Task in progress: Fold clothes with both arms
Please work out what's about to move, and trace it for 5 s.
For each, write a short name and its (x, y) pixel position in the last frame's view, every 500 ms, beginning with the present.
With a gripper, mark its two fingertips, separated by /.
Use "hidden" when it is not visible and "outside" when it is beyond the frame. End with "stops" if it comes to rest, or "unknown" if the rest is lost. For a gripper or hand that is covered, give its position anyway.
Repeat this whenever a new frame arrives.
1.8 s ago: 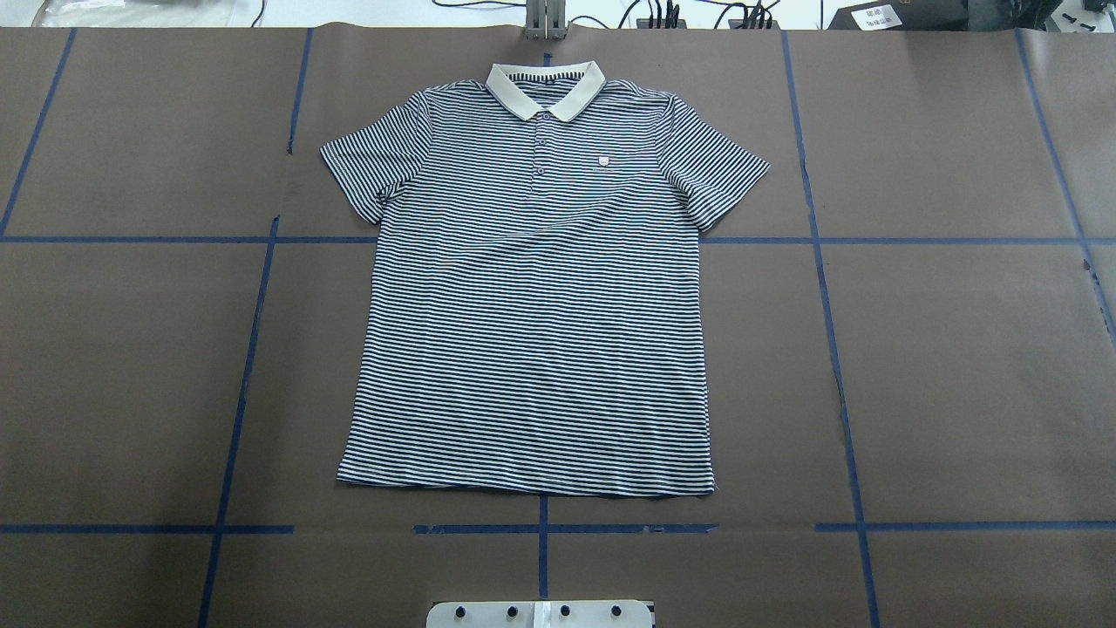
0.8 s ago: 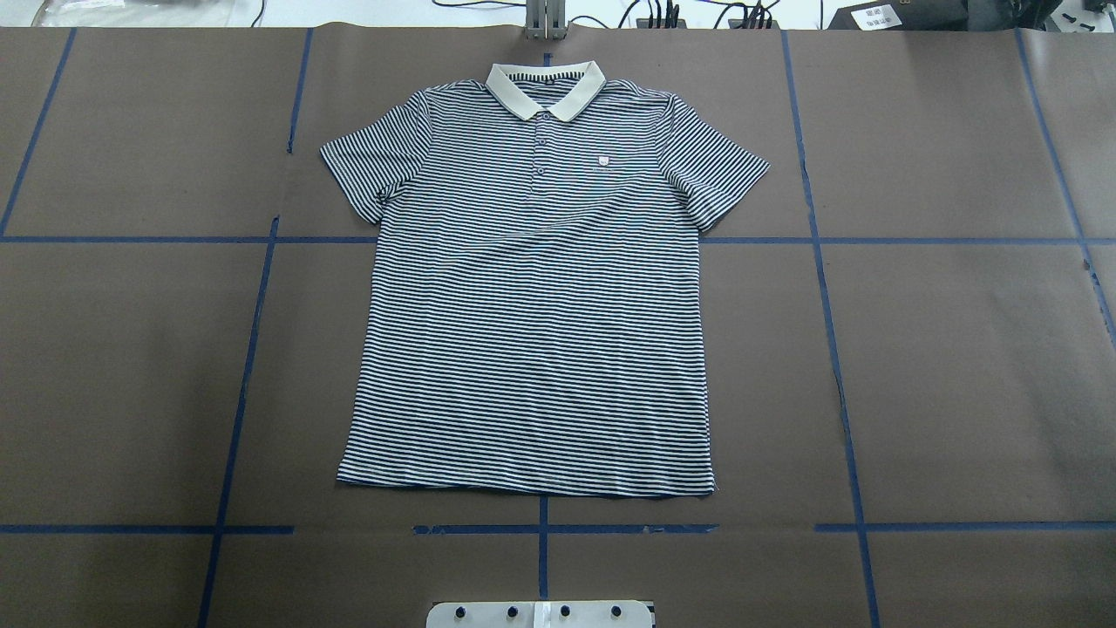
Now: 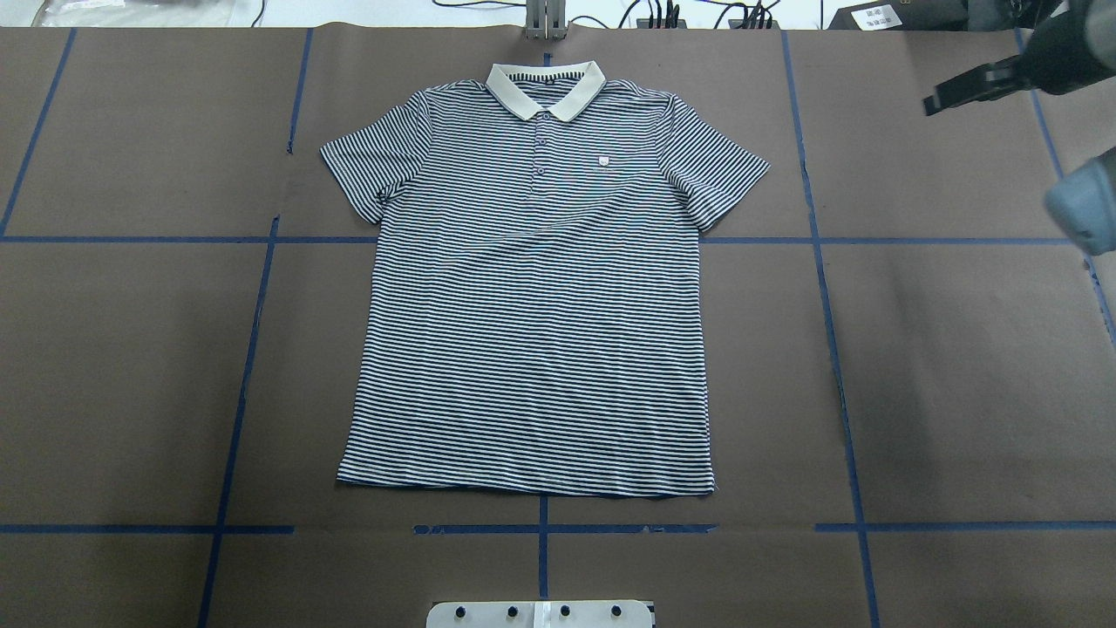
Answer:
robot's left gripper: outside outside outside outside outside outside outside outside outside outside outside/(9, 121)
robot's right gripper: (930, 109)/(988, 95) (760, 136)/(814, 133) (750, 150)/(783, 149) (748, 166)/(777, 165) (749, 169)/(775, 168) (750, 160)/(751, 160) (704, 134)/(704, 134) (625, 145)/(625, 145) (605, 162)/(606, 162) (588, 142)/(630, 142) (689, 100)/(748, 89)

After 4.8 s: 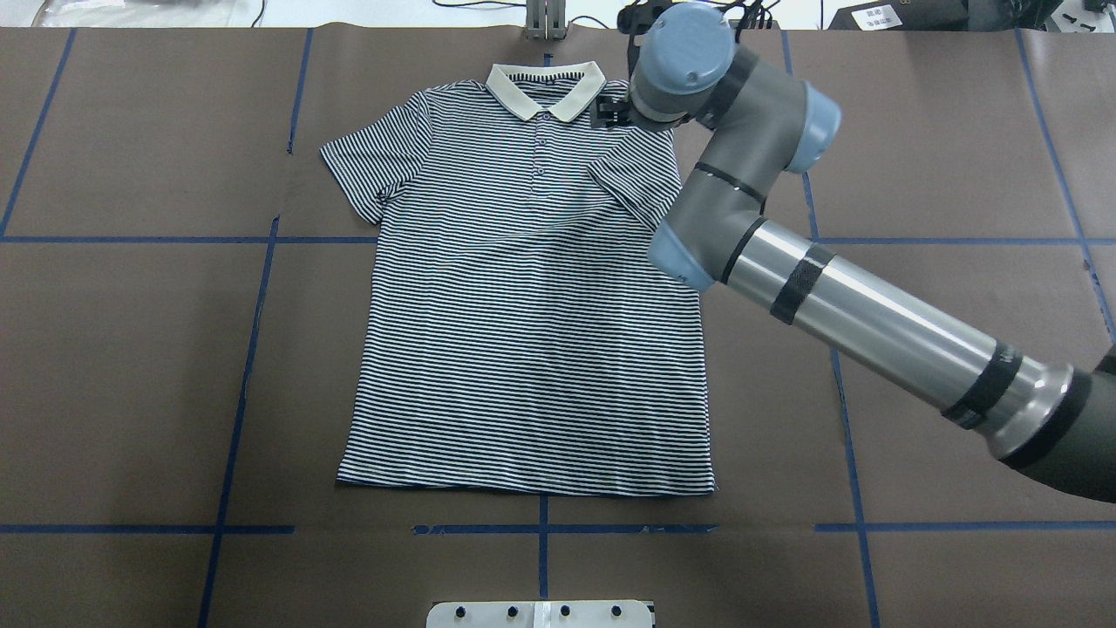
robot's left gripper: outside (84, 113)/(133, 139) (256, 150)/(297, 151) (322, 145)/(352, 143) (315, 139)/(345, 140) (312, 144)/(341, 145) (312, 146)/(339, 147) (319, 147)/(341, 148) (338, 142)/(339, 142) (374, 121)/(375, 121) (455, 128)/(456, 128)
robot's right gripper: (632, 117)/(692, 111) (805, 84)/(862, 69) (895, 102)/(949, 86) stops

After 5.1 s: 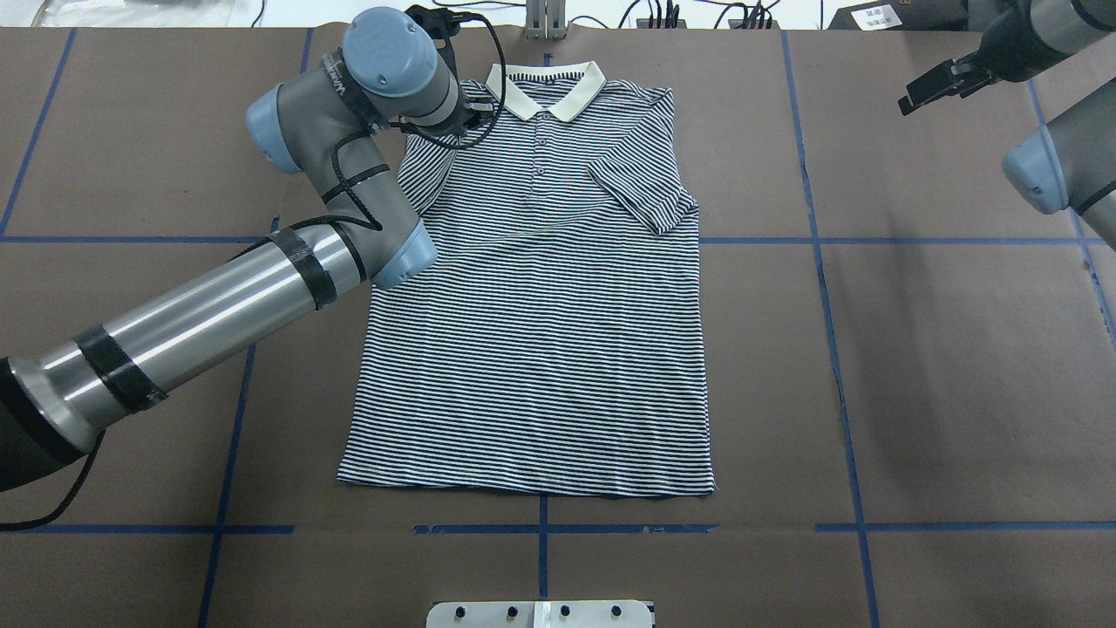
robot's left gripper: (461, 131)/(462, 131) (470, 140)/(474, 140) (424, 157)/(479, 162) (377, 196)/(439, 205) (331, 314)/(394, 320) (332, 433)/(381, 429) (338, 450)/(368, 446) (342, 464)/(371, 461) (343, 470)/(370, 468) (333, 473)/(360, 470) (334, 474)/(360, 472)
robot's right gripper: (901, 109)/(955, 93) (900, 108)/(954, 92) (866, 104)/(924, 98) (785, 214)/(847, 218) (716, 385)/(781, 398) (695, 451)/(755, 466) stops

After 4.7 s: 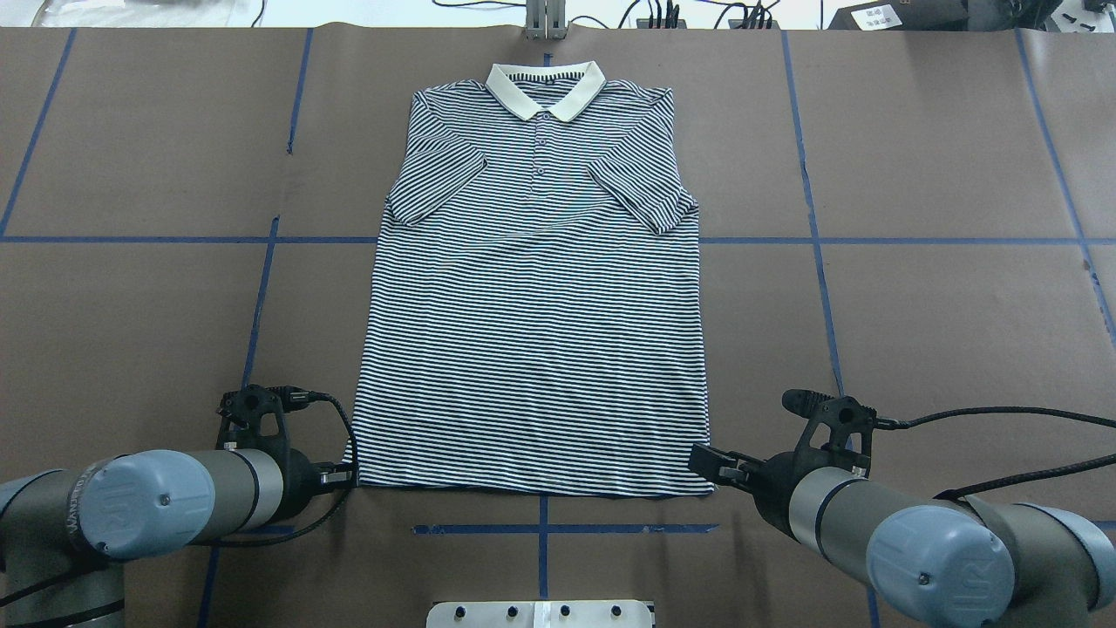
robot's left gripper: (331, 473)/(358, 471) (337, 476)/(362, 474) (341, 479)/(364, 477) (354, 478)/(355, 478) (360, 476)/(361, 476) stops
robot's right gripper: (697, 451)/(758, 466) (697, 451)/(758, 466) (697, 450)/(759, 465) (697, 450)/(759, 465) (701, 462)/(742, 477) (692, 477)/(726, 492) (691, 483)/(723, 496) (689, 484)/(713, 494) (691, 477)/(715, 488) stops

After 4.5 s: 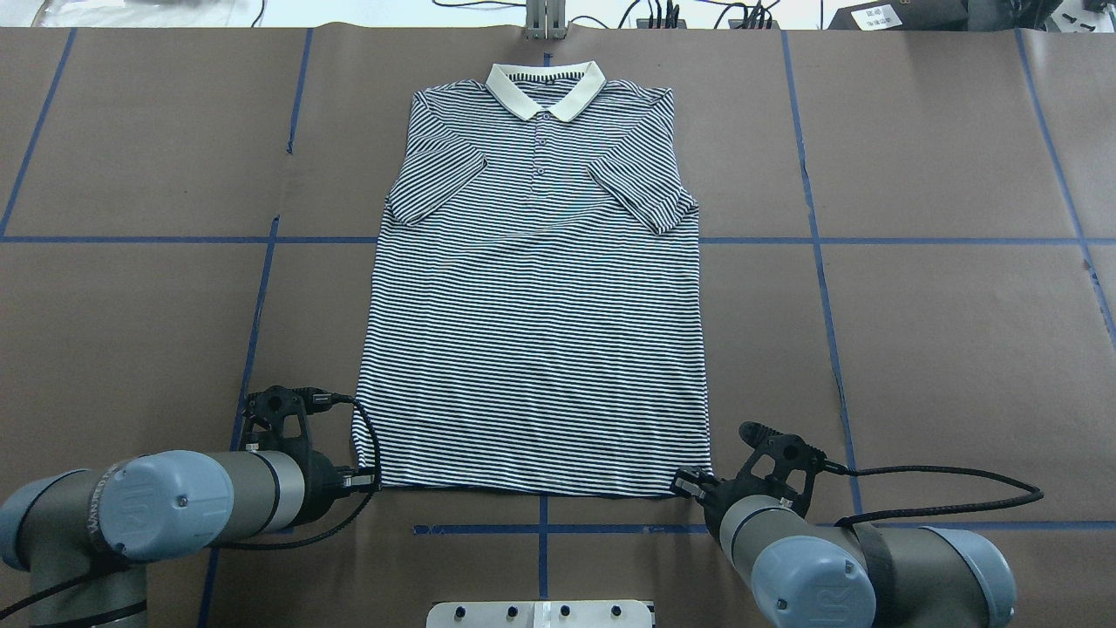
striped polo shirt: (537, 295) (539, 295) (541, 296) (543, 312) (545, 375) (545, 366) (544, 311) (545, 298) (546, 291) stops
robot's left gripper: (368, 476)/(369, 475) (369, 476)/(369, 476) (370, 475)/(371, 475) (357, 495)/(358, 494) (287, 511)/(288, 511) (329, 410)/(330, 410) (347, 284)/(348, 284) (377, 196)/(378, 196) (381, 179)/(382, 179) (383, 184)/(383, 184) (389, 194)/(390, 194)
robot's right gripper: (694, 474)/(718, 485) (690, 475)/(709, 483) (696, 471)/(697, 472) (740, 469)/(742, 469) (816, 506)/(818, 507) (759, 400)/(760, 401) (722, 273)/(724, 273) (693, 211)/(694, 211) (687, 197)/(688, 198) (695, 198)/(696, 198) (707, 189)/(709, 189)

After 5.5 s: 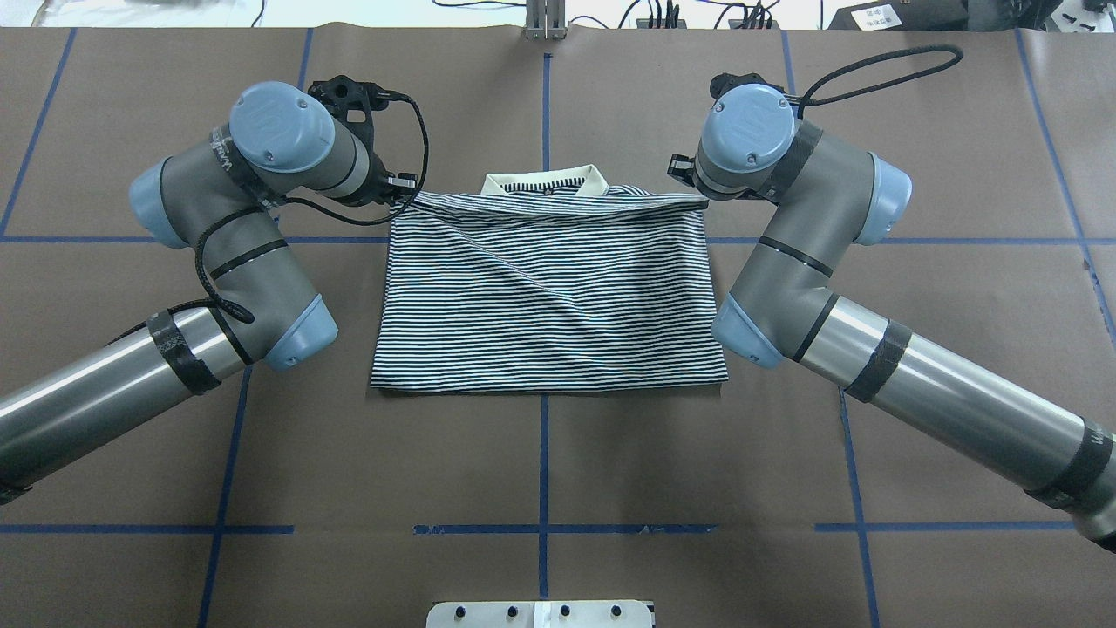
striped polo shirt: (548, 288) (548, 288) (548, 288) (548, 288) (548, 288) (542, 291) (516, 303) (480, 282) (432, 244) (404, 222) (400, 220)
robot's left gripper: (375, 195)/(405, 198) (334, 226)/(395, 232) (345, 321)/(397, 319) (369, 355)/(405, 353) (377, 371)/(409, 369) (381, 376)/(382, 376) (324, 351)/(325, 351) (293, 221)/(293, 221) (279, 117)/(280, 117) (249, 96)/(271, 103) (235, 87)/(293, 106)
robot's right gripper: (699, 181)/(727, 186) (717, 164)/(779, 164) (729, 169)/(793, 167) (729, 169)/(793, 167) (730, 169)/(793, 168) (729, 170)/(793, 168) (729, 171)/(793, 170) (727, 174)/(790, 173) (726, 173)/(790, 172) (700, 176)/(764, 178) (571, 160)/(619, 179)

